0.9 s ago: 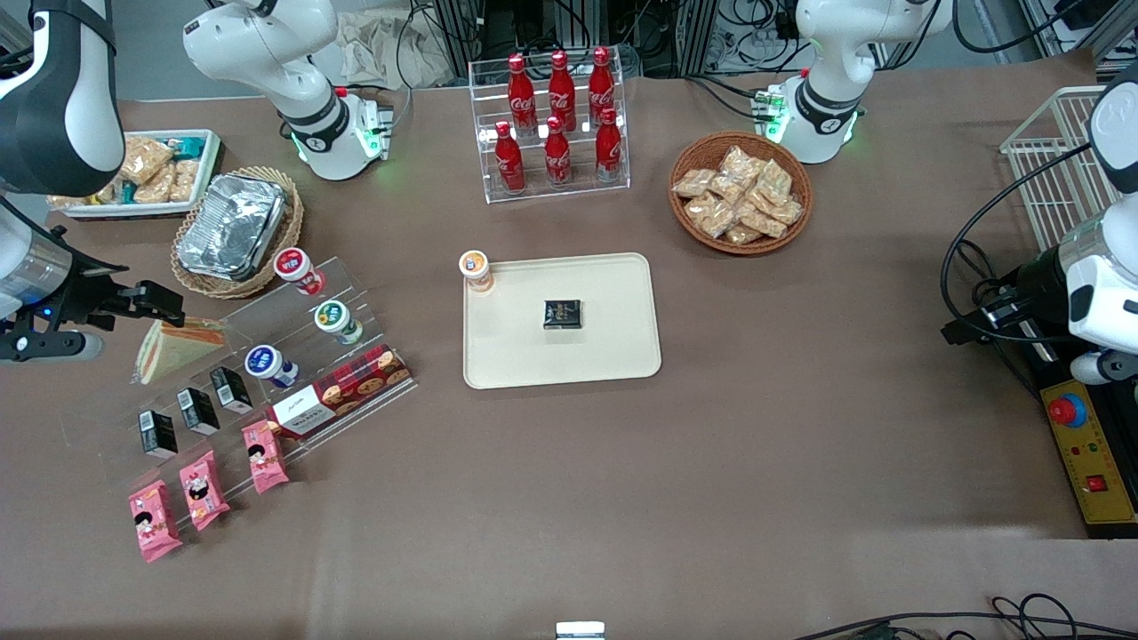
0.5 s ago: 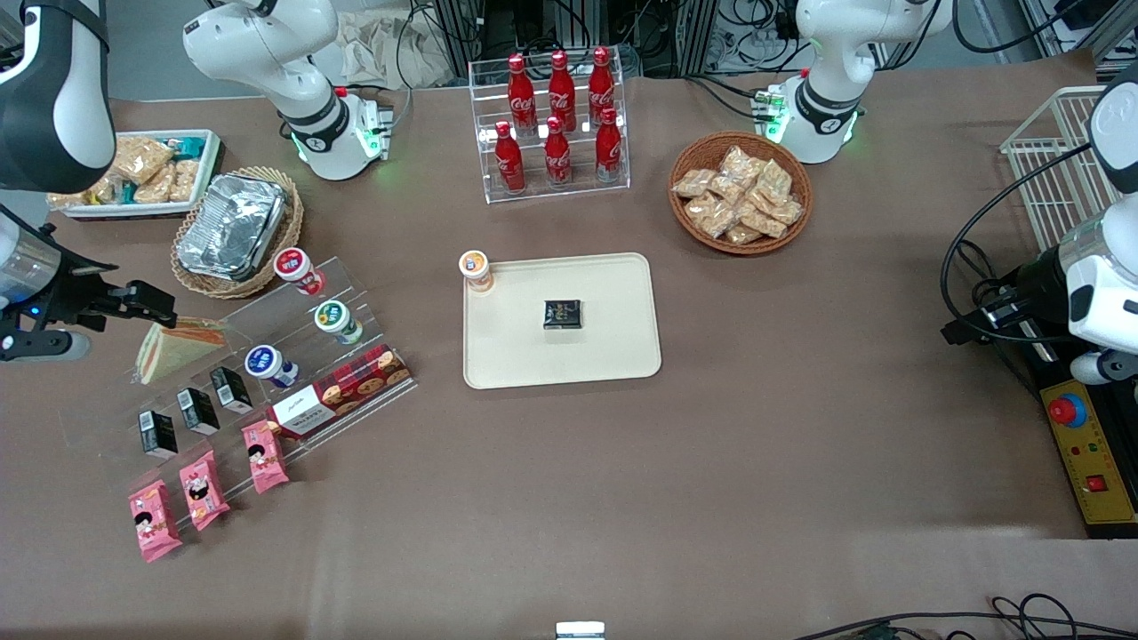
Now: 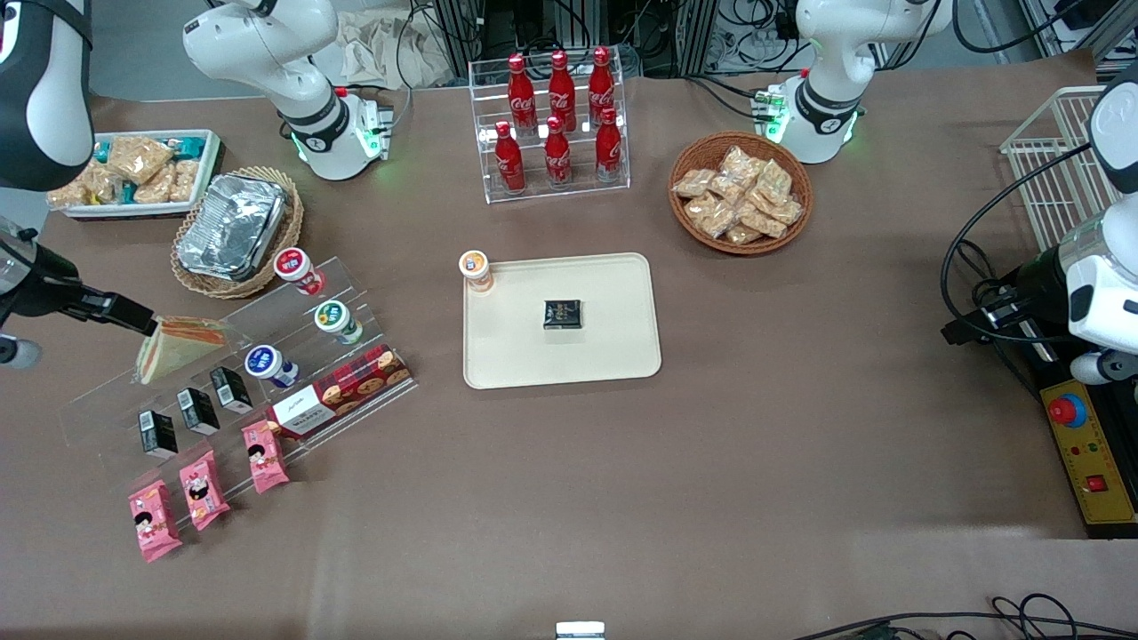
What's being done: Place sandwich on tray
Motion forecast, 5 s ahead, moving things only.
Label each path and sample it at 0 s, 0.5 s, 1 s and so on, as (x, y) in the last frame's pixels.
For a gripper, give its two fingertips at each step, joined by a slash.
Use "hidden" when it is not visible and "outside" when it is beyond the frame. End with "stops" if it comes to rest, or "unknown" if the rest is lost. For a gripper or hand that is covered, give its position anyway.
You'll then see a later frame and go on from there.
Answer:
wrapped triangular sandwich: (176, 347) (176, 347) (176, 347) (176, 347) (178, 344) (182, 340) (160, 351) (140, 352) (203, 343) (268, 347) (372, 360)
gripper: (92, 314)/(151, 329) (105, 289)/(126, 340) (112, 299)/(118, 351) (153, 315)/(157, 364) (169, 315)/(173, 363) (184, 335)/(185, 357) (173, 347)/(175, 358) (140, 343)/(147, 350) (201, 325)/(213, 328) (255, 326)/(267, 322) (336, 358)/(345, 349)

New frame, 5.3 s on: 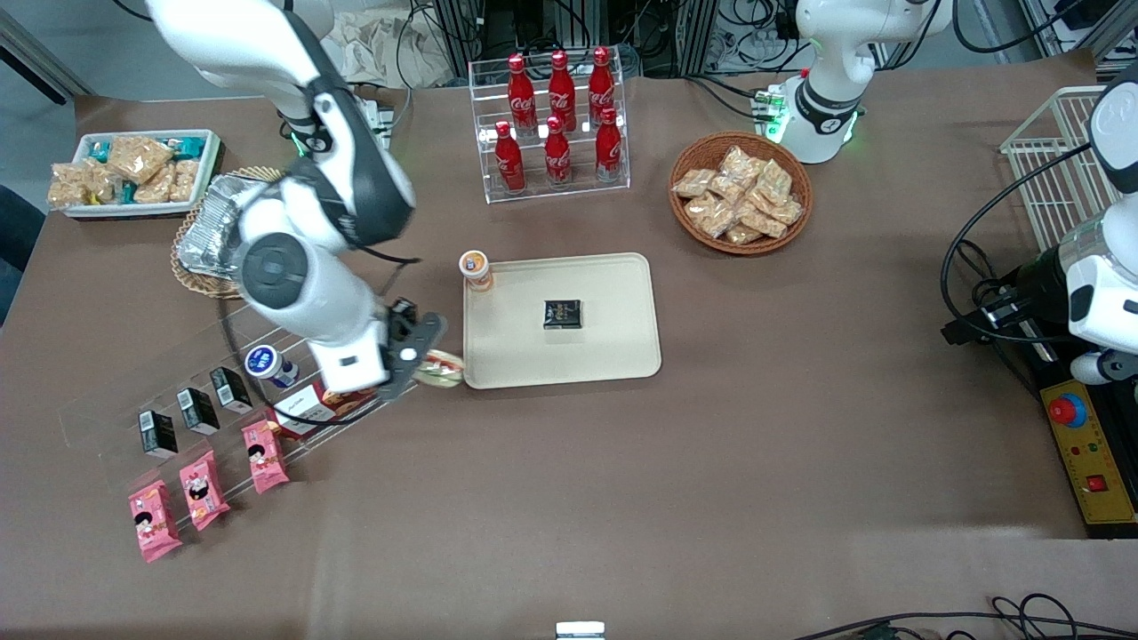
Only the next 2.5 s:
wrapped triangular sandwich: (430, 368) (527, 345) (542, 344) stops
gripper: (403, 360)/(410, 350) (516, 340)/(519, 330) (542, 344)/(543, 335) (542, 349)/(543, 340) (519, 369)/(529, 332) (368, 357)/(400, 307)

